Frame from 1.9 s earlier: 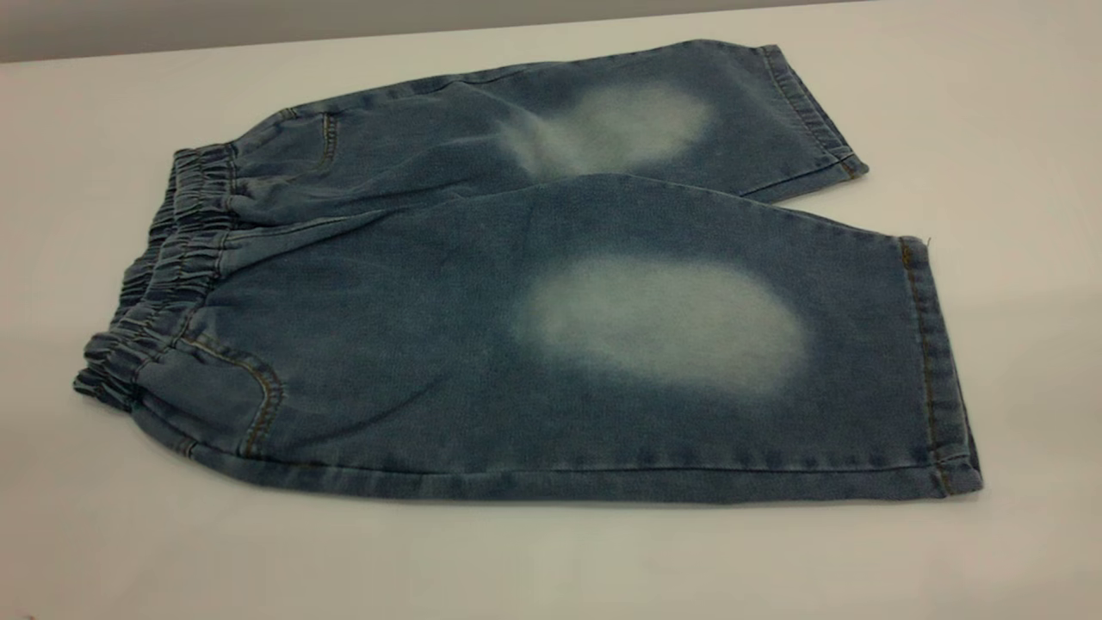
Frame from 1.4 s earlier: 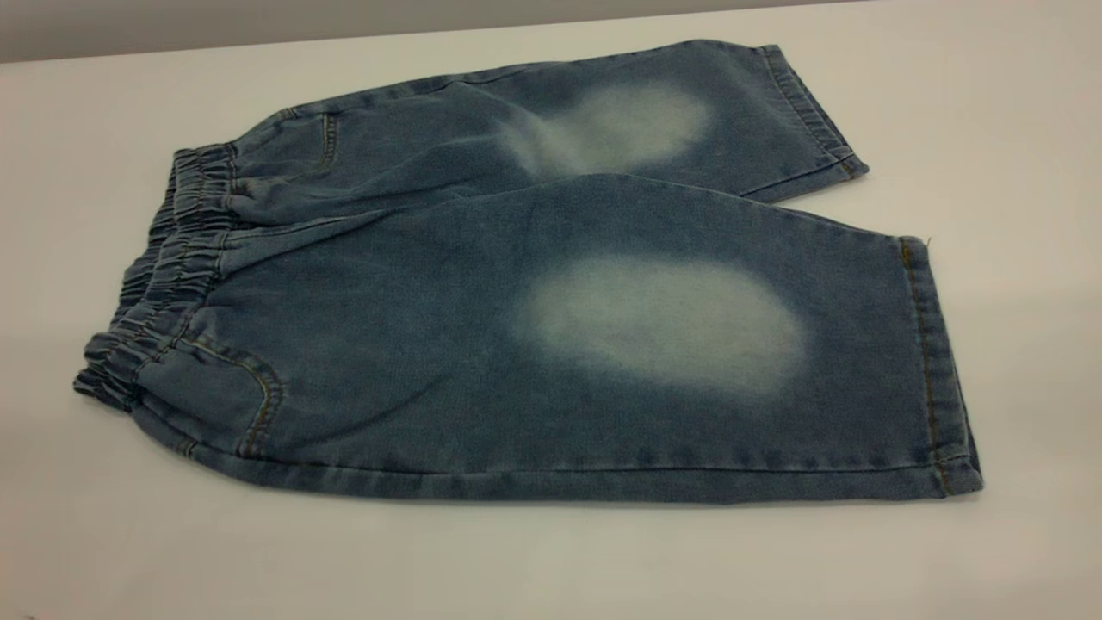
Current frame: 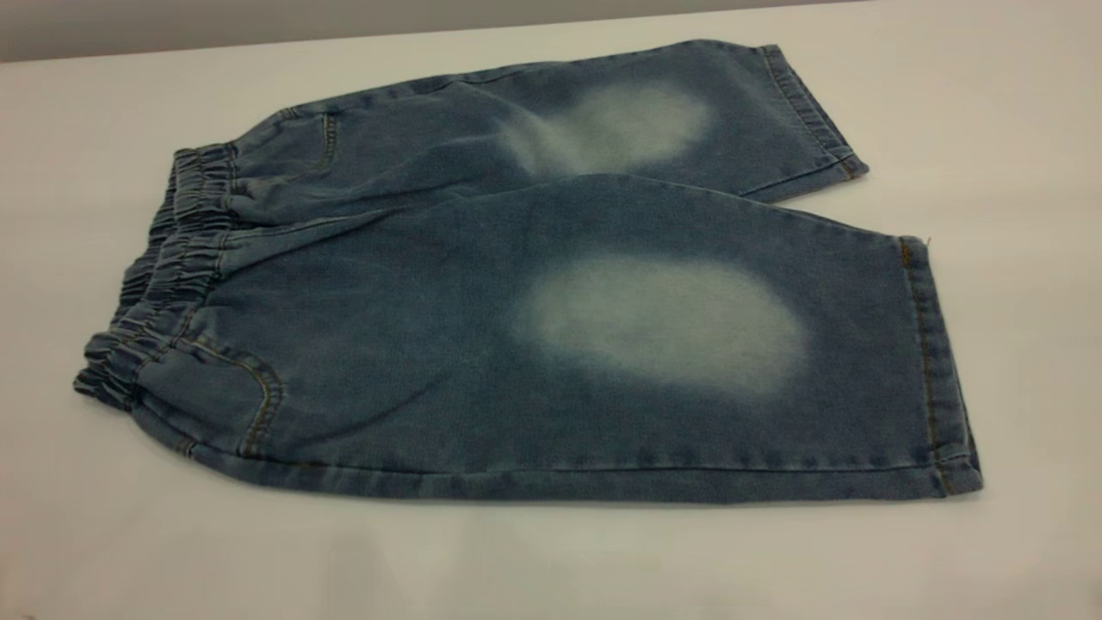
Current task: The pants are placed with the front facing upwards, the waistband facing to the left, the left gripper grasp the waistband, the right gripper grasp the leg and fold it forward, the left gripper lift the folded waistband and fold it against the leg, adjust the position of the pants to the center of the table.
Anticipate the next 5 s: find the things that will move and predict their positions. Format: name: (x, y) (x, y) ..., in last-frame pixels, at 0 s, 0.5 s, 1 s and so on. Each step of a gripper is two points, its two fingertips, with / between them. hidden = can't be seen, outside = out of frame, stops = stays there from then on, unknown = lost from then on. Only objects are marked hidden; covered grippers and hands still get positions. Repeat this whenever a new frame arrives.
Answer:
left gripper: outside outside outside (79, 353)/(0, 420) (113, 346)/(39, 414) (148, 338)/(82, 406) (151, 339)/(98, 396) (145, 343)/(107, 385) (139, 347)/(117, 374) (132, 274)/(109, 295) (135, 242)/(112, 263)
right gripper: outside outside outside outside outside outside outside outside outside (973, 417)/(1066, 453) (936, 468)/(1021, 505)

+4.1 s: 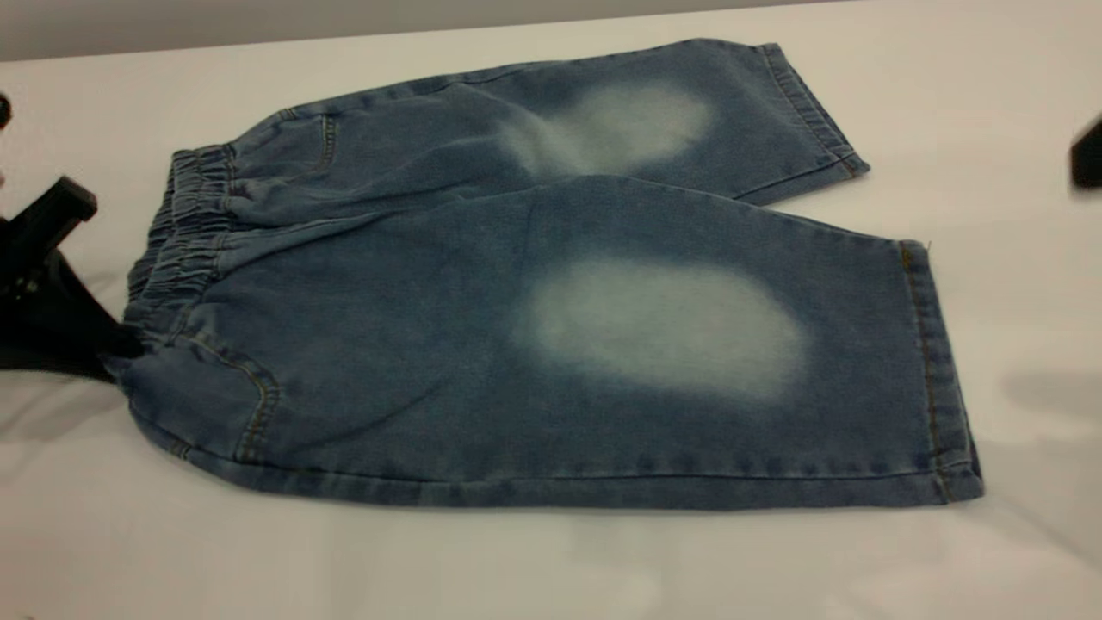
blue denim pants: (546, 293) (549, 286) (550, 285) (550, 284) (548, 282) (548, 284) (547, 294) (545, 292) (544, 280) (510, 231) (456, 170)
left gripper: (138, 348)/(119, 372) (131, 260)/(107, 281) (136, 239)/(113, 260) (140, 227)/(117, 248) (141, 227)/(117, 248) (137, 232)/(113, 256) (128, 243)/(102, 267) (104, 226)/(79, 251) (70, 190)/(50, 219) (41, 128)/(26, 160) outside
right gripper: outside (973, 417)/(1066, 453) (928, 478)/(1012, 515) (890, 497)/(966, 535) (874, 444)/(943, 483) (893, 436)/(938, 460) (923, 409)/(954, 427) (966, 307)/(991, 327) (1018, 176)/(1036, 194) (946, 52)/(964, 62) outside

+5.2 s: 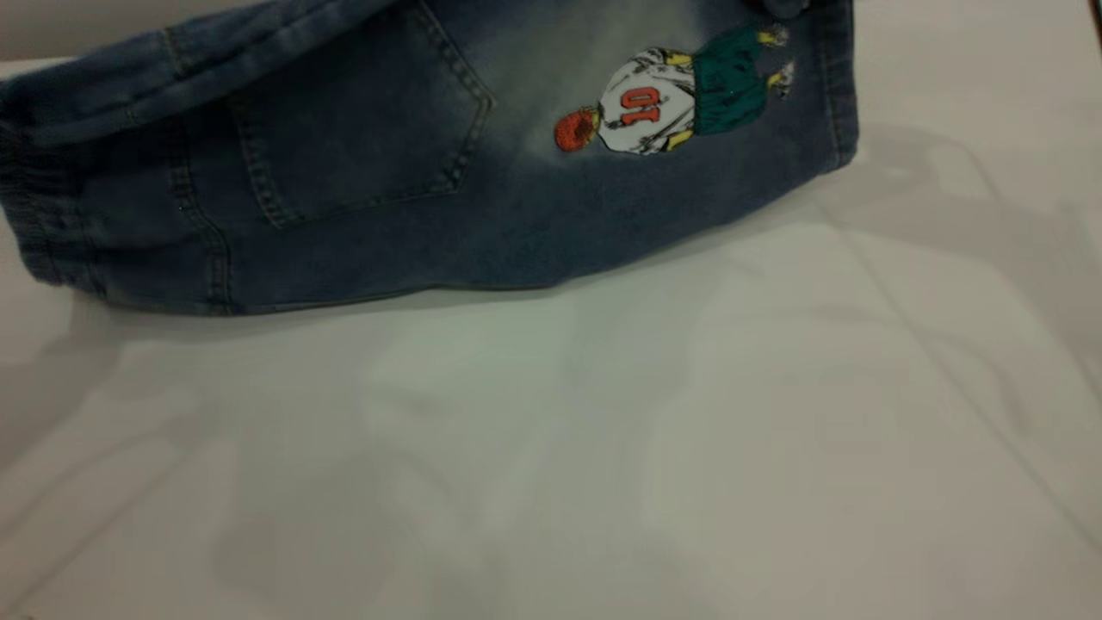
blue denim pants: (430, 146) (433, 181) (414, 175) (427, 191) (427, 193) (427, 193) (427, 193) (427, 193) (428, 191) (434, 184) (433, 182)
left gripper: outside (45, 169)/(31, 193) (52, 127)/(38, 151) (52, 100)/(15, 160) (24, 139)/(0, 200) outside (16, 236)/(0, 321) (31, 243)/(11, 334) (82, 238)/(59, 328) (97, 216)/(77, 300) (88, 231)/(77, 288)
right gripper: outside (740, 10)/(757, 22) (729, 2)/(751, 14) (662, 0)/(729, 1) (634, 0)/(704, 19) (630, 0)/(701, 21) (631, 0)/(701, 22) (632, 0)/(703, 24) (632, 0)/(702, 24) (628, 0)/(700, 28) (611, 0)/(687, 37)

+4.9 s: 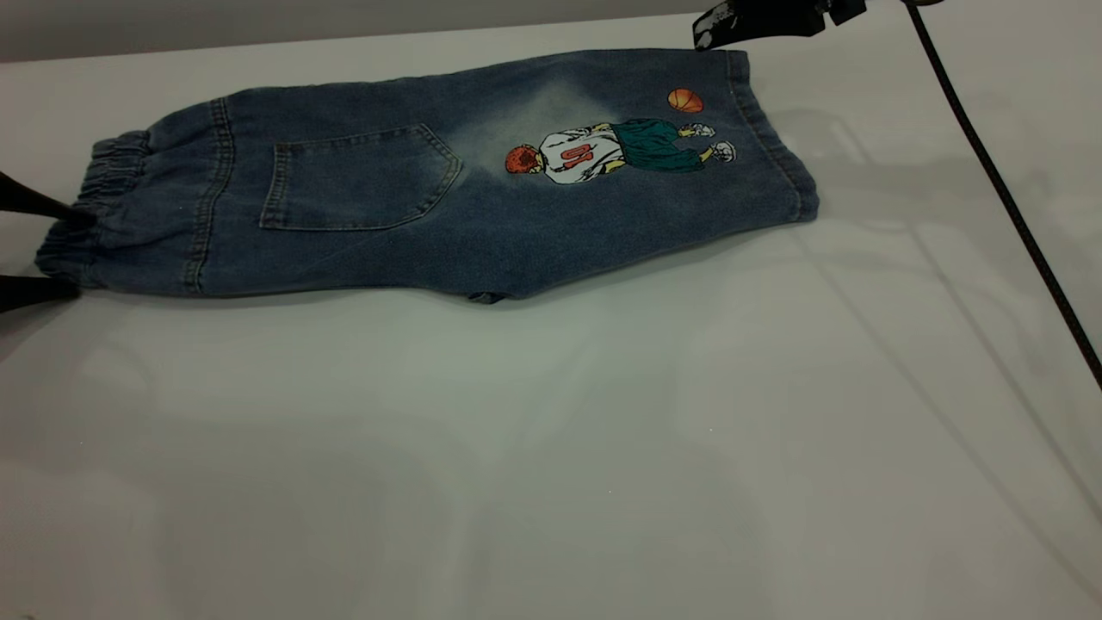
blue denim pants: (434, 183) (433, 184) (436, 198) (427, 206) (409, 208) (403, 212) (411, 216) (449, 199) (478, 193) (486, 199) (496, 208)
left gripper: (93, 217)/(79, 289) (76, 270)/(70, 291) (66, 278)/(56, 300) (0, 176)/(0, 200) outside outside outside outside outside outside outside
right gripper: (620, 0)/(696, 36) (565, 8)/(644, 51) (450, 53)/(533, 108) (353, 127)/(441, 171) (278, 191)/(375, 226) (284, 215)/(381, 245) (394, 186)/(480, 217) (458, 204)/(544, 221) (479, 189)/(567, 197) (567, 60)/(650, 73) outside

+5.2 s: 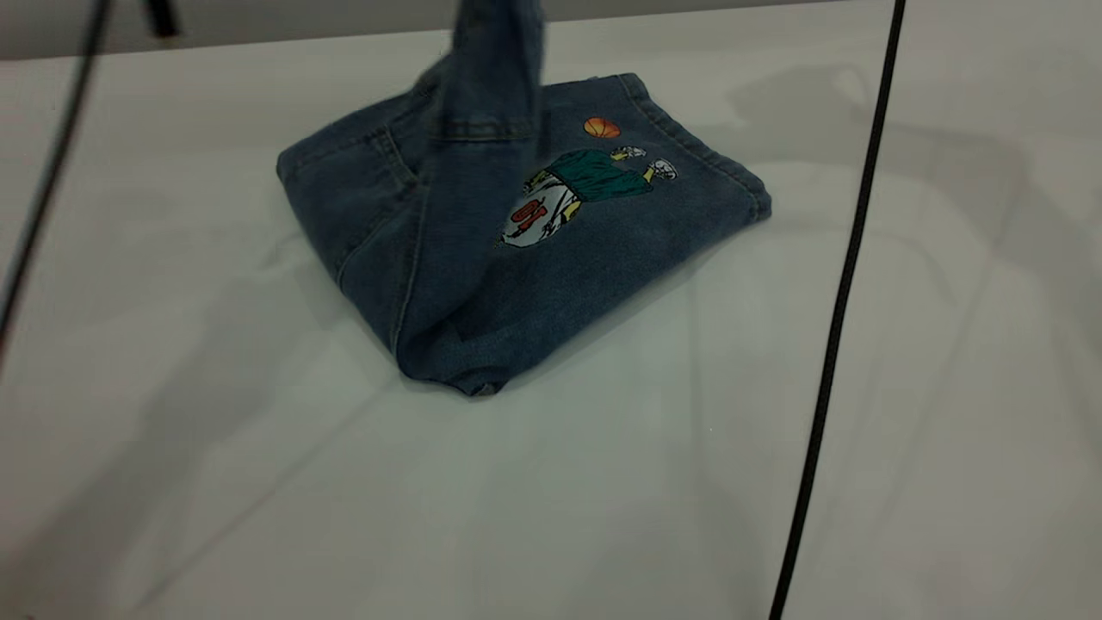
blue denim pants: (501, 212) (500, 204) (506, 205) (506, 205) (506, 205) (506, 206) (532, 233) (549, 275) (537, 279) stops
left gripper: outside (608, 31)/(575, 50) (598, 7)/(522, 34) outside outside outside outside outside outside outside outside
right gripper: outside outside outside outside (465, 196)/(537, 131) (503, 228)/(571, 165) (530, 272)/(609, 222) (500, 279)/(599, 249) (496, 126)/(592, 93) outside outside

